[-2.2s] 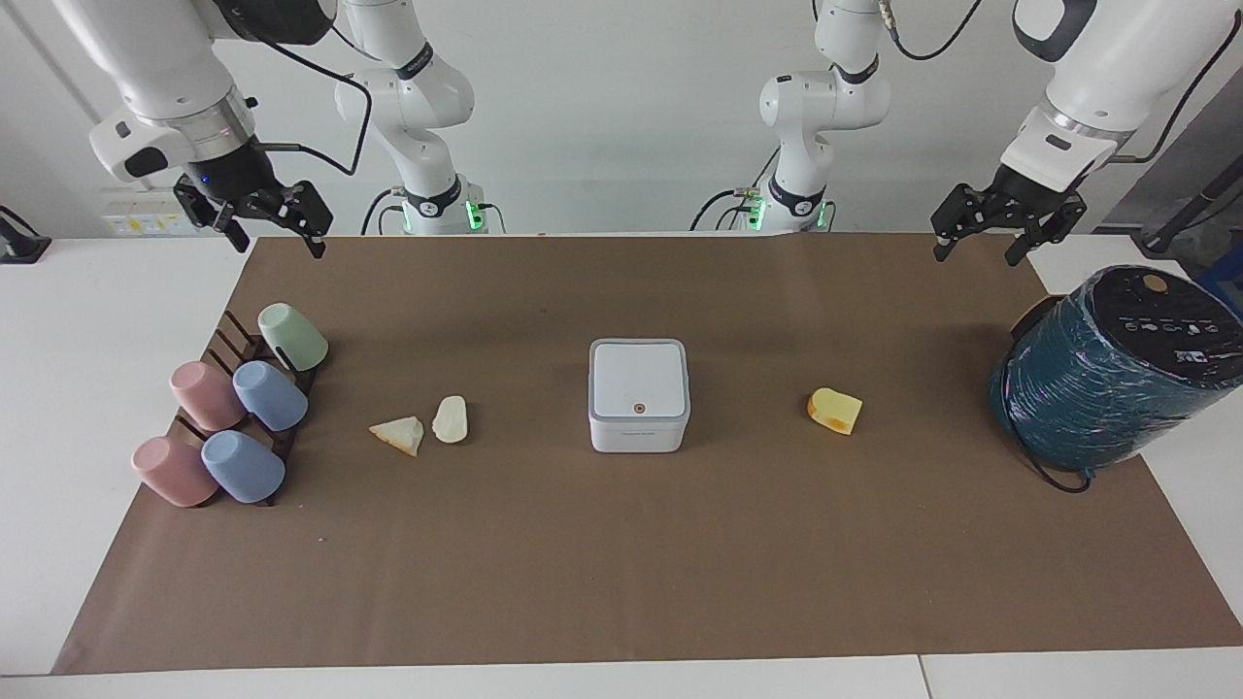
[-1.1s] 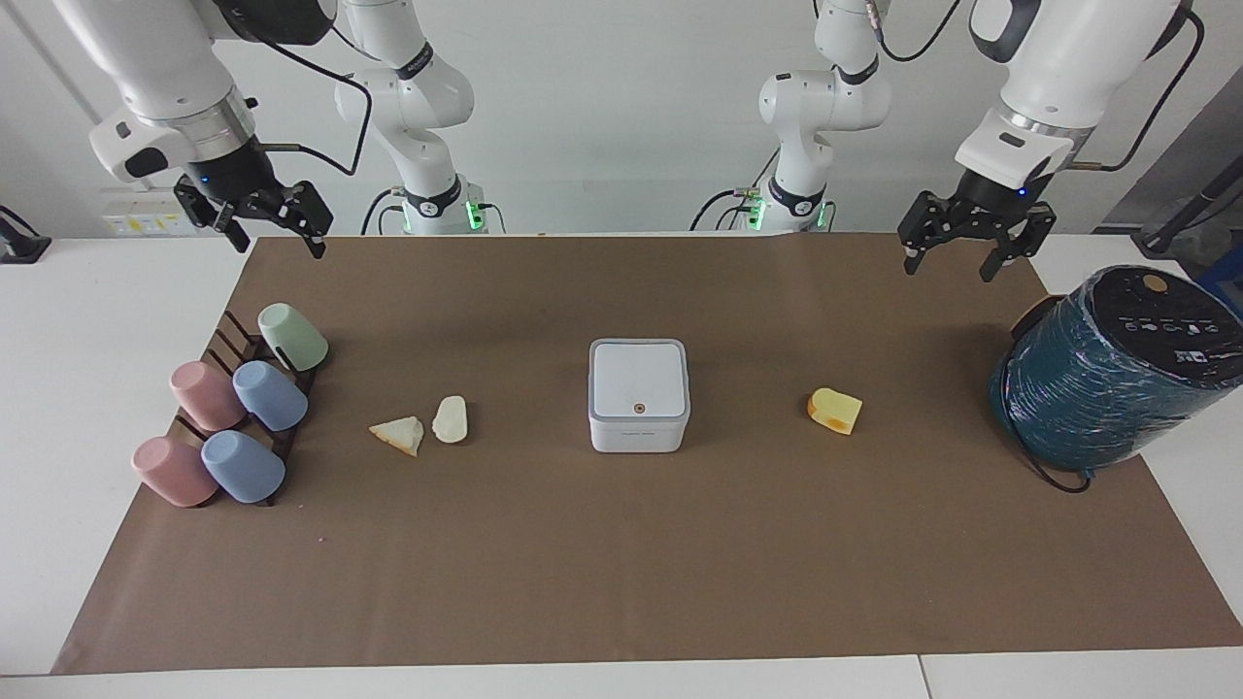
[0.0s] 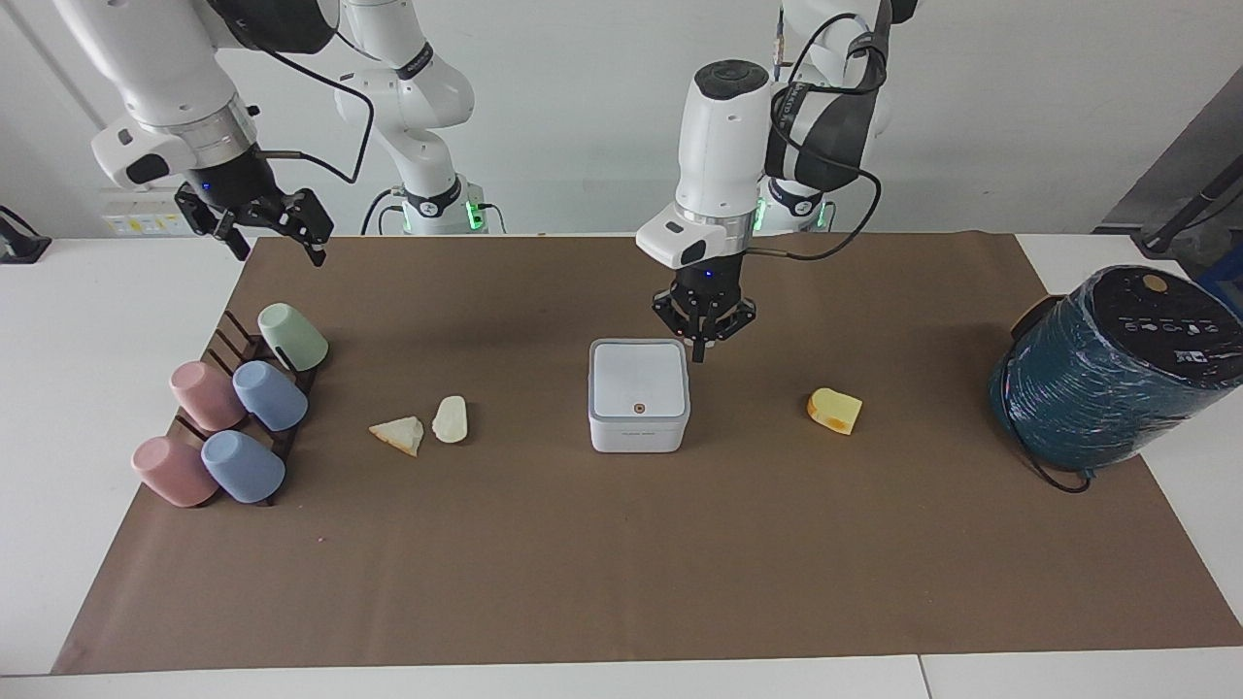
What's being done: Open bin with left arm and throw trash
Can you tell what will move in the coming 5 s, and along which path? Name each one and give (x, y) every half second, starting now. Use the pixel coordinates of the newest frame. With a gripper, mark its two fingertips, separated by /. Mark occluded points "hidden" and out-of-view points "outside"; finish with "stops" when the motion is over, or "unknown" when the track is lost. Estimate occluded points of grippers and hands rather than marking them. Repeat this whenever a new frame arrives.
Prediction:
white bin lid: (637, 377) (637, 377) (637, 377) (637, 370) (639, 340) stops
cream triangular food scrap: (398, 435) (398, 435) (398, 435) (398, 435) (398, 435) (400, 443) (411, 446) (426, 443) (469, 390) (568, 376) (609, 378)
robot's left gripper: (696, 359)/(701, 359) (661, 386)/(662, 386) (642, 408)/(643, 409) (653, 384)/(654, 385) (718, 338)/(719, 338) (764, 372)/(764, 372) (799, 384)/(840, 386) (797, 393)/(853, 399) (797, 408)/(851, 416) (801, 412)/(848, 423) (826, 419)/(832, 420)
robot's right gripper: (247, 257)/(318, 263) (286, 350)/(353, 351) (352, 425)/(405, 393) (367, 453)/(397, 408) (366, 462)/(392, 416) (381, 462)/(399, 427) (390, 451)/(395, 444) (411, 438)/(417, 432) (462, 379)/(469, 376) (573, 358)/(580, 356) (614, 366)/(621, 364)

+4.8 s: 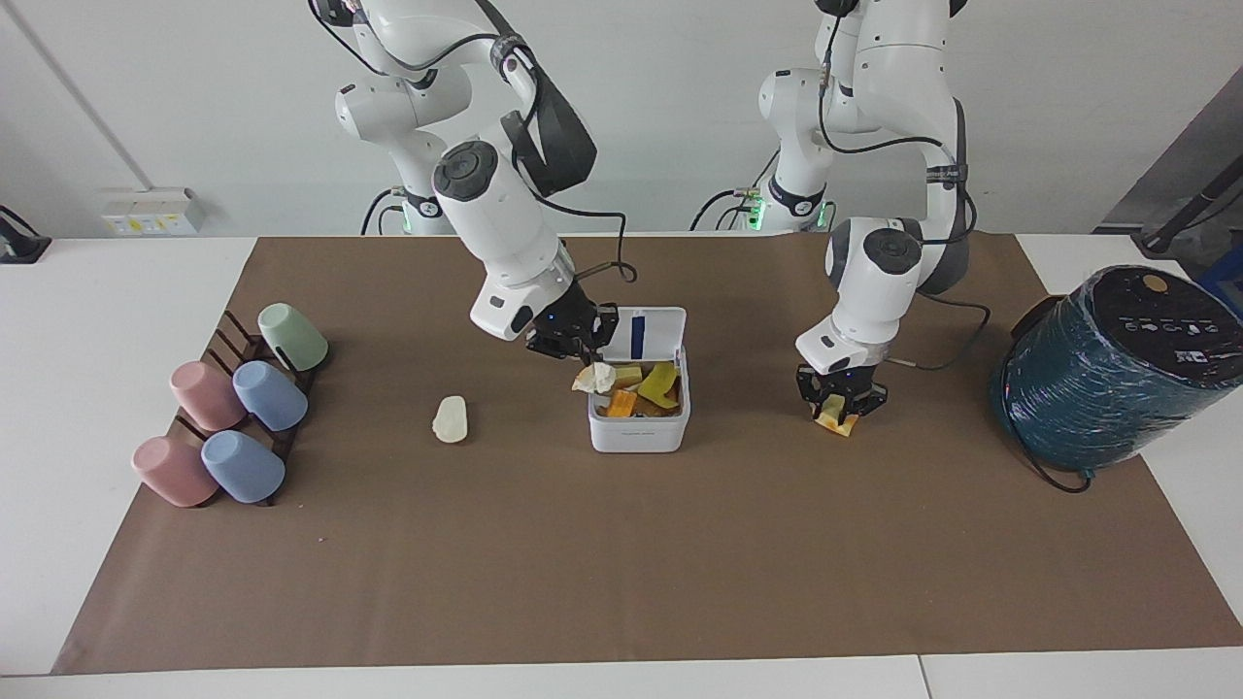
cream triangular food scrap: (594, 379) (625, 377) (650, 394) stops
pale rounded food scrap: (451, 419) (451, 419) (451, 419) (451, 419) (451, 419) (451, 419) (449, 422) (470, 411) (561, 380) (621, 380) (629, 388)
yellow food scrap: (837, 412) (839, 412) (868, 395) (793, 375) (697, 360) (668, 389) (655, 404) stops
robot's left gripper: (817, 417)/(841, 424) (831, 416)/(836, 417) (862, 397)/(867, 398) (794, 379)/(799, 380) (687, 361)/(692, 362) (633, 344)/(656, 348) (632, 338)/(691, 346) (725, 337)/(785, 338) (843, 319)/(907, 321) (913, 281)/(981, 283) (936, 264)/(1006, 266)
robot's right gripper: (593, 365)/(600, 363) (624, 363)/(633, 361) (602, 367)/(654, 354) (514, 401)/(575, 391) (421, 431)/(477, 417) (422, 425)/(475, 413) (434, 426)/(463, 419) (446, 411)/(455, 410) (575, 367)/(581, 367) (635, 369)/(640, 370) (634, 378)/(640, 380)

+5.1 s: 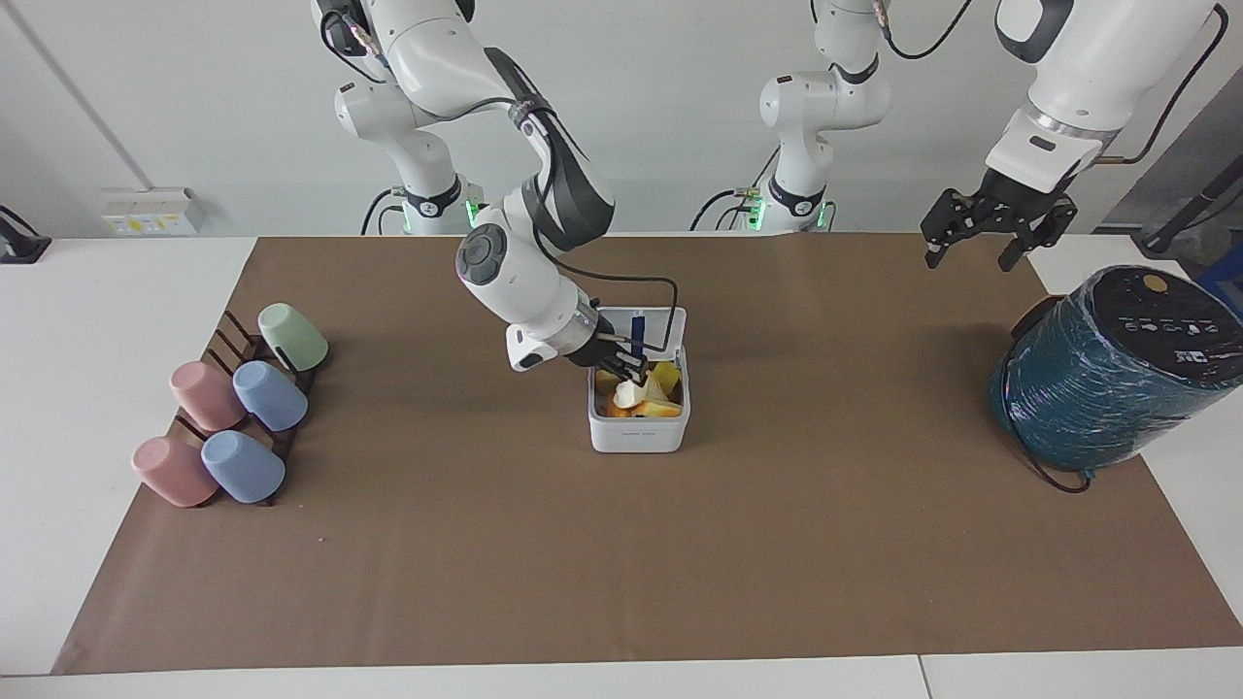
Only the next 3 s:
robot's right gripper: (630, 379)/(643, 383) (619, 374)/(658, 385) (604, 367)/(653, 374) (480, 385)/(543, 389) (339, 329)/(407, 335) (229, 262)/(300, 266) (244, 262)/(315, 266)

